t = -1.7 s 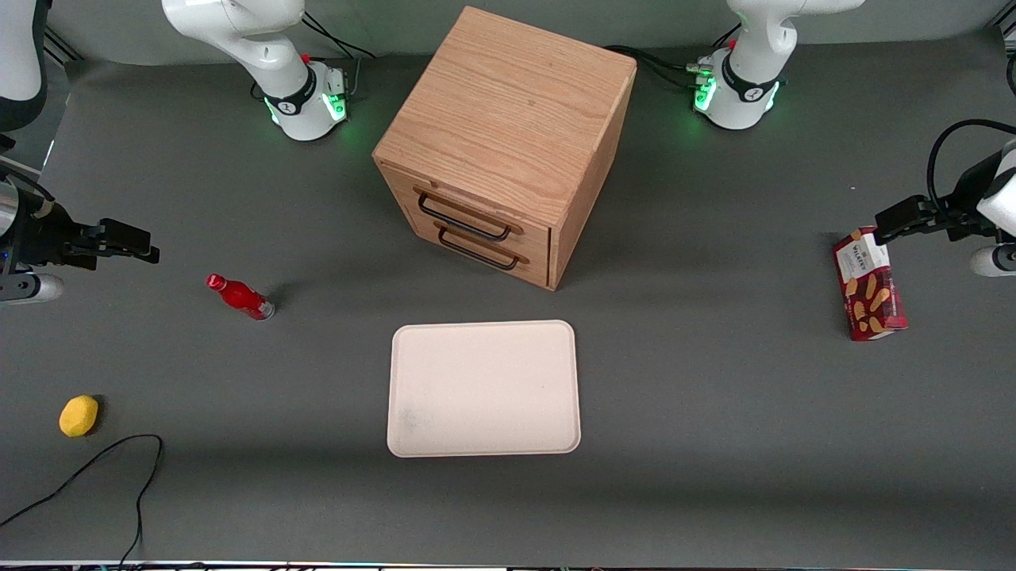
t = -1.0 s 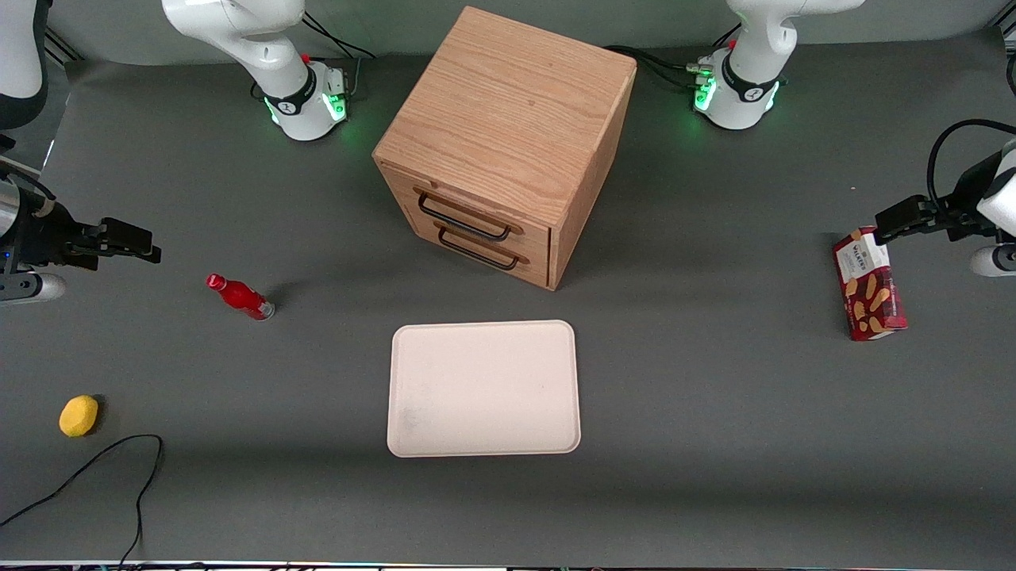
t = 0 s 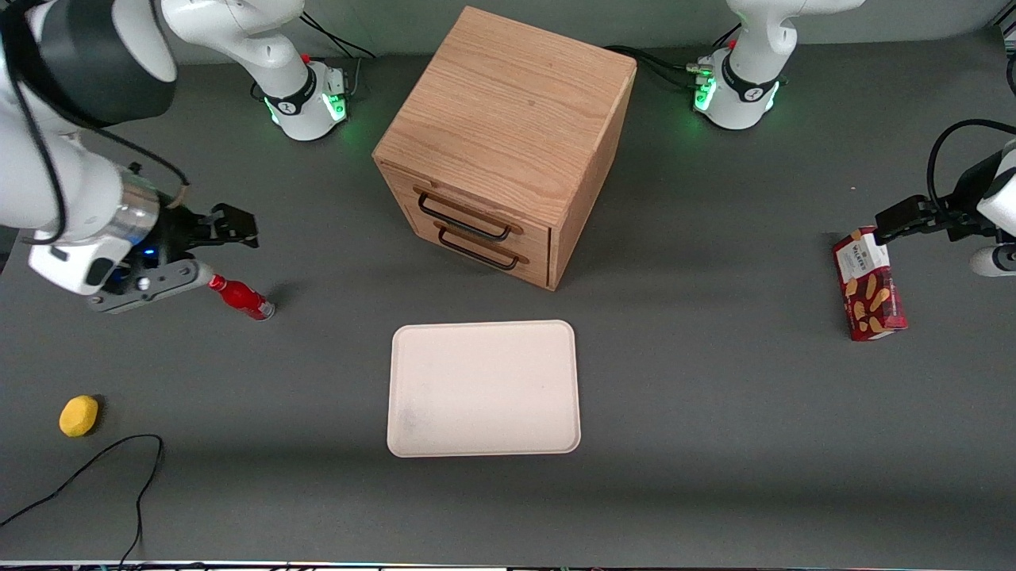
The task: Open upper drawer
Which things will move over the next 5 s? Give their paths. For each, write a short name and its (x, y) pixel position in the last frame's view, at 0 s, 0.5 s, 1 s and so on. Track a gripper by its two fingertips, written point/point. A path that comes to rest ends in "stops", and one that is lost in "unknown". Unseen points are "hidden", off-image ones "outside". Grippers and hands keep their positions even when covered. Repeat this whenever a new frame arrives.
gripper: (197, 261)/(254, 242) (308, 245)/(358, 215) (371, 251)/(404, 206) (409, 262)/(430, 213) (428, 256)/(446, 207) (438, 256)/(455, 208) (443, 254)/(459, 207) (451, 256)/(467, 209) (448, 262)/(465, 216) (446, 266)/(464, 220) (445, 274)/(463, 228)

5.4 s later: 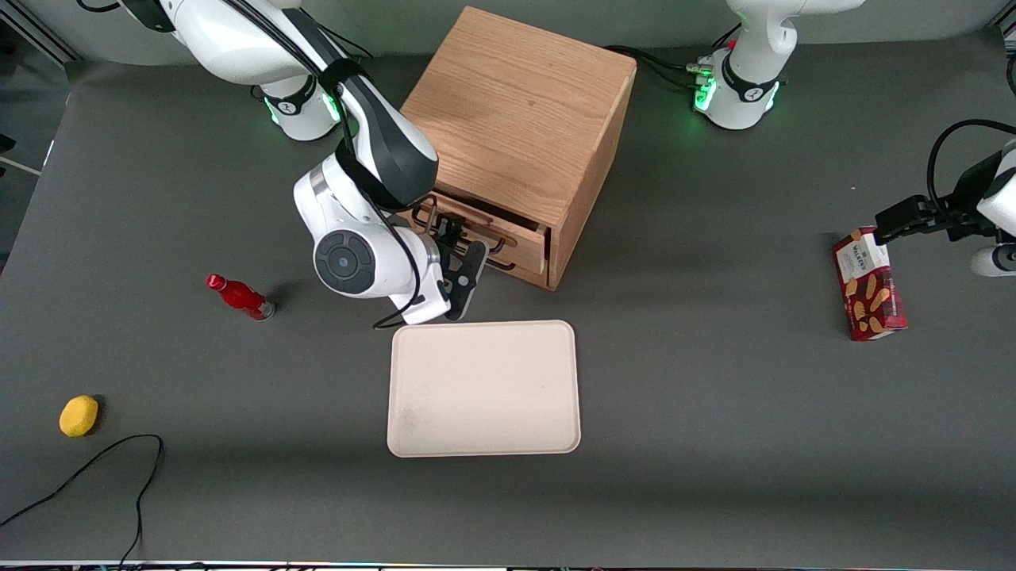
wooden upper drawer with black handle: (487, 171) (484, 177) (480, 184) (477, 190) (473, 198) (469, 204) (464, 212) (461, 219) (458, 226) (454, 234) (451, 238)
gripper: (444, 280)/(462, 235) (442, 285)/(459, 240) (432, 293)/(450, 248) (426, 300)/(444, 254) (419, 310)/(439, 264) (415, 320)/(436, 275) (409, 331)/(431, 287) (402, 338)/(424, 293) (397, 346)/(419, 301) (393, 356)/(416, 311) (393, 361)/(416, 317)

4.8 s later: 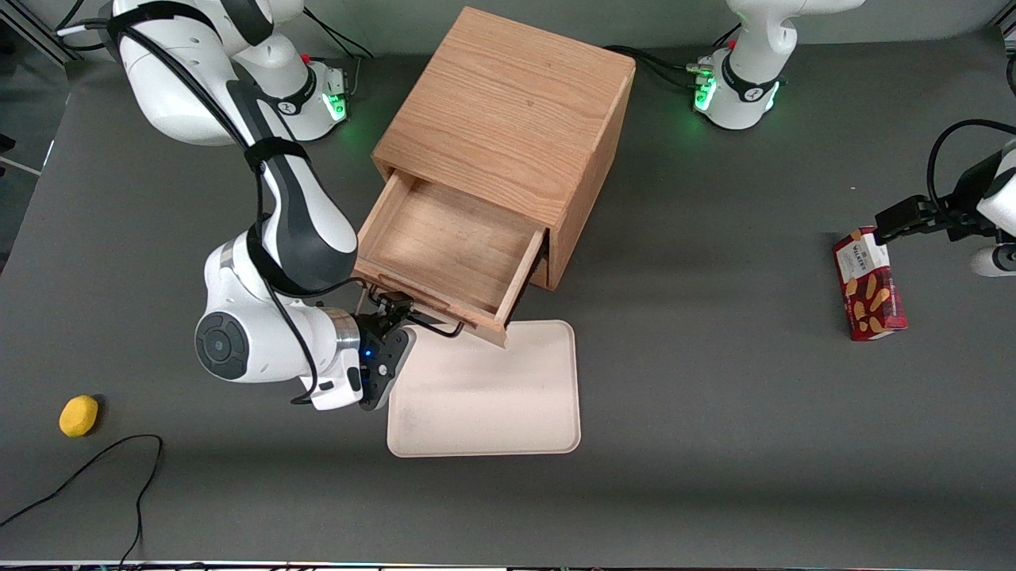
wooden upper drawer with black handle: (452, 236) (449, 241) (446, 248) (443, 253) (441, 257) (439, 261) (434, 267) stops
gripper: (393, 360)/(415, 315) (390, 365)/(413, 321) (382, 373)/(406, 328) (374, 380)/(398, 336) (373, 387)/(398, 342) (371, 392)/(397, 348) (362, 400)/(388, 356) (361, 403)/(387, 359) (357, 409)/(384, 365) (356, 409)/(383, 365) (346, 407)/(373, 362)

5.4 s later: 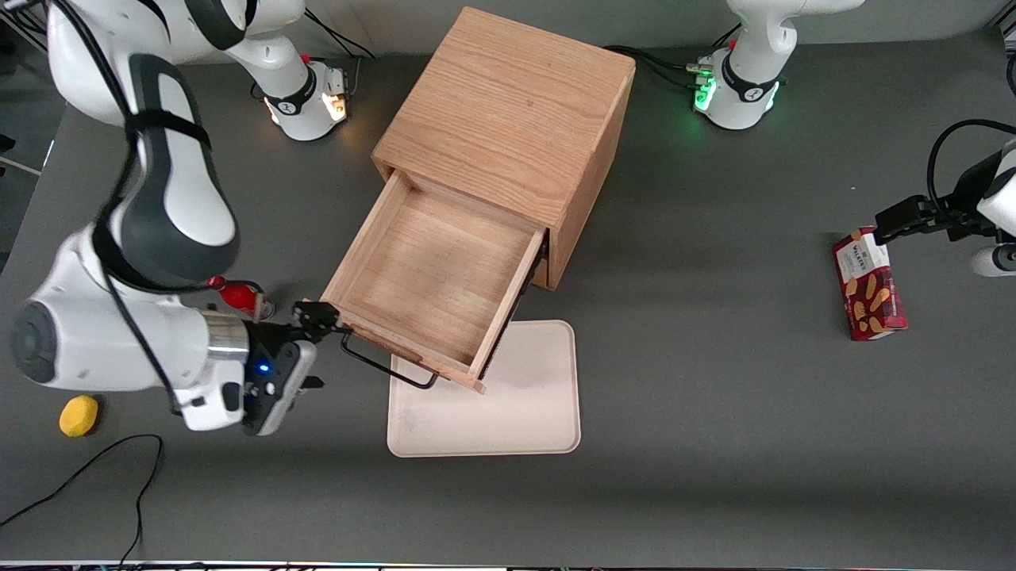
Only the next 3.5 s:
gripper: (320, 380)/(348, 331) (223, 312)/(260, 267) (150, 241)/(198, 212) (142, 199)/(192, 186) (123, 224)/(174, 217) (125, 238)/(179, 232) (108, 268)/(166, 263) (90, 254)/(151, 250)

